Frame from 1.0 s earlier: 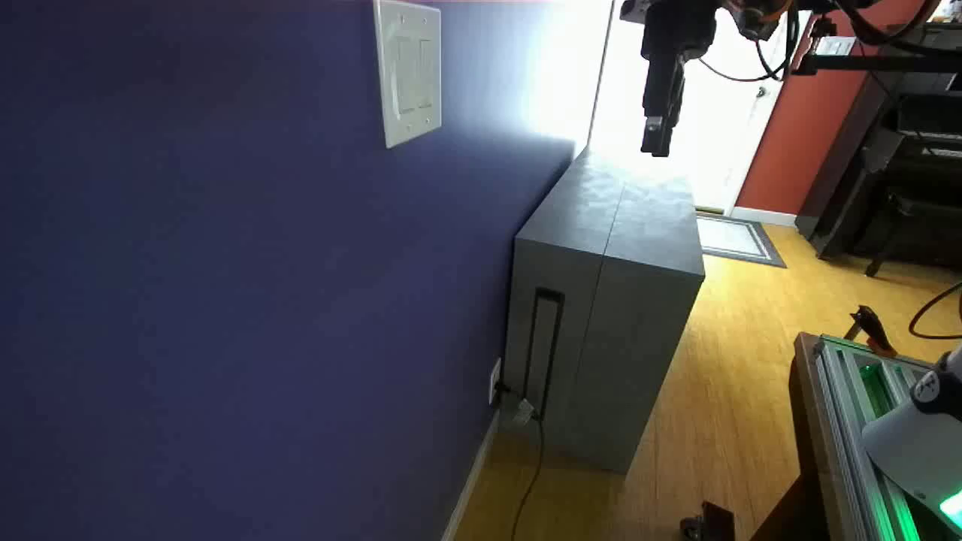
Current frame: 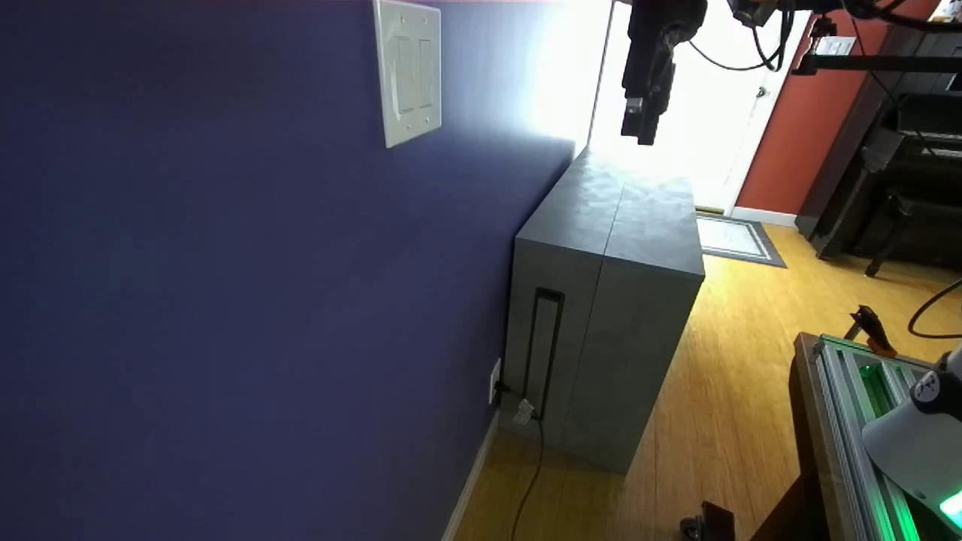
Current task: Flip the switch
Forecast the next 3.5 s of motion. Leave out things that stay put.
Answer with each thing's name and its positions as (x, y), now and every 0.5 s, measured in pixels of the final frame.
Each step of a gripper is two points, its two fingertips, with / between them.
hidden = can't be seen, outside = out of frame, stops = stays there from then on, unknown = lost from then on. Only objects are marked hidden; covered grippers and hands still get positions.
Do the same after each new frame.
black robot gripper: (630, 134)/(646, 143) (550, 95)/(568, 111) (476, 60)/(494, 79) (443, 53)/(449, 59) (438, 62)/(444, 68) (476, 83)/(483, 88) (566, 46)/(580, 53) outside

